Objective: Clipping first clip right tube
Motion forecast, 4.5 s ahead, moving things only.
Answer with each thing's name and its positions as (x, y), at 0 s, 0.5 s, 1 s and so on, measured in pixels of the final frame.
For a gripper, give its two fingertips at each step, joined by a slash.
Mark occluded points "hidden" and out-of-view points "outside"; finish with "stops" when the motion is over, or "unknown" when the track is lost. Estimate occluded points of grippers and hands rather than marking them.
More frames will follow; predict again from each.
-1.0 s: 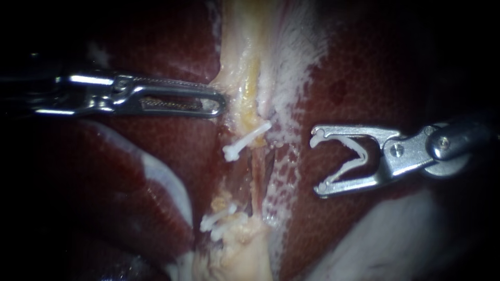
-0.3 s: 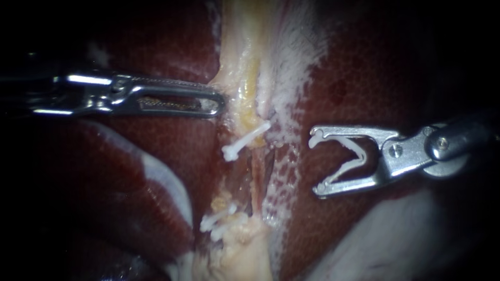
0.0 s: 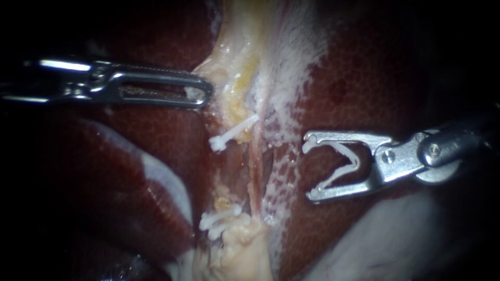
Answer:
white surgical clip: (333, 165) (324, 176) (298, 190) (280, 192) (268, 198) (263, 205) (259, 212) (250, 209) (255, 197) (256, 195)
closed white surgical clip: (233, 133) (219, 130) stops
pale yellow gallbladder tissue: (234, 66) (224, 65) stops
left gripper: (212, 94)/(209, 87) (195, 88)/(192, 81) (195, 91)/(191, 84) stops
right gripper: (305, 137)/(309, 199) (296, 151)/(298, 211) (275, 165)/(270, 220) (258, 171)/(254, 219) (248, 179)/(243, 226) (242, 188)/(239, 233) (238, 198)/(237, 242) (229, 204)/(227, 226) (232, 196)/(231, 209) (232, 196)/(231, 207)

